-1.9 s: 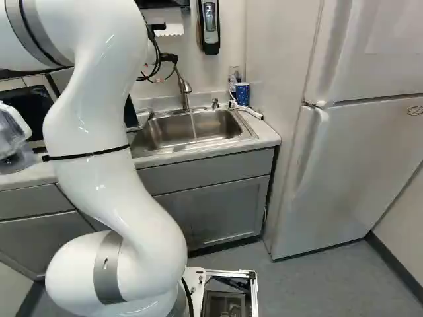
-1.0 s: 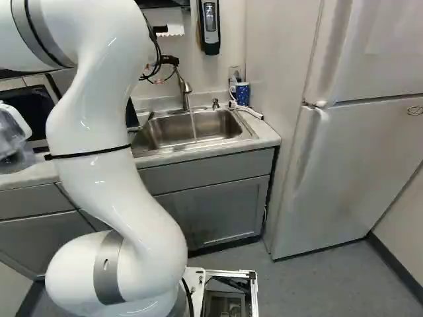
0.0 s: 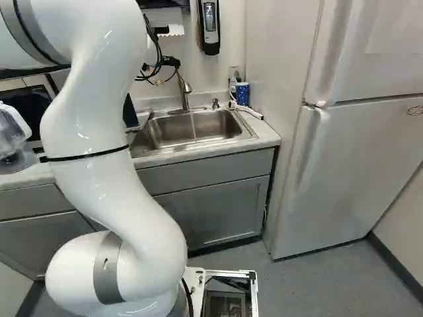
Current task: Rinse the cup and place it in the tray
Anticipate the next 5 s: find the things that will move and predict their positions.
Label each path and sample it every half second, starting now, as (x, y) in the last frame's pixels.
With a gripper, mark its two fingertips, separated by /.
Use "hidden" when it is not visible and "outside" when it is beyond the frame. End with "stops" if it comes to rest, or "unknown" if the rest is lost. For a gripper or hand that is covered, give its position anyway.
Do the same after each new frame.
black robot gripper: (149, 70)/(178, 67) (151, 71)/(179, 68) (154, 73)/(183, 70) (158, 76)/(188, 73) (162, 83)/(193, 79) (166, 92)/(198, 87) (168, 100)/(201, 97) (168, 101)/(201, 99) (168, 96)/(200, 93) (166, 86)/(198, 83) (164, 75)/(195, 72)

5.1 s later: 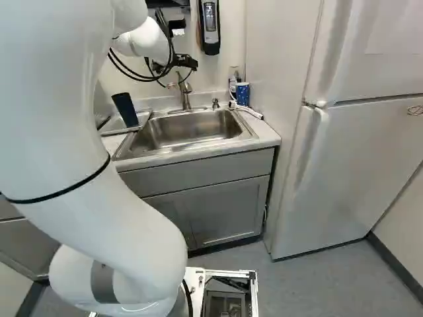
black robot gripper: (163, 73)/(194, 70) (158, 70)/(188, 66) (154, 68)/(183, 65) (151, 69)/(179, 65) (149, 70)/(177, 66) (150, 73)/(178, 69) (151, 74)/(179, 70) (153, 74)/(182, 70) (154, 75)/(183, 71) (158, 75)/(187, 71) (161, 81)/(191, 76)

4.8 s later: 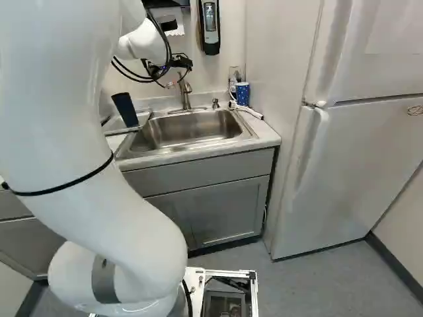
metal faucet handle: (180, 77) (180, 77) (180, 77) (180, 77) (180, 77) (180, 77) (183, 77) (196, 75) (205, 74) (208, 72) (211, 71)
black robot gripper: (160, 75)/(190, 71) (163, 89)/(194, 83) (167, 102)/(198, 96) (169, 113)/(201, 106) stops

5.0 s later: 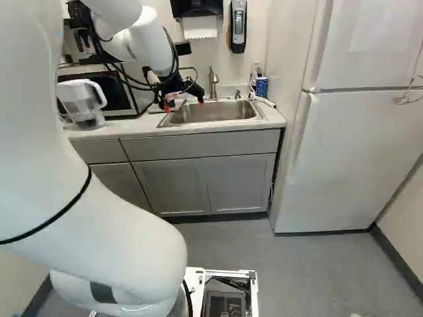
black robot gripper: (169, 113)/(201, 106) (169, 113)/(201, 106) (169, 113)/(201, 106) (169, 113)/(201, 107) (170, 116)/(202, 109) (171, 120)/(203, 114) (172, 124)/(204, 119) (173, 129)/(206, 126) (175, 136)/(207, 134) (176, 144)/(208, 142) (177, 149)/(209, 147)

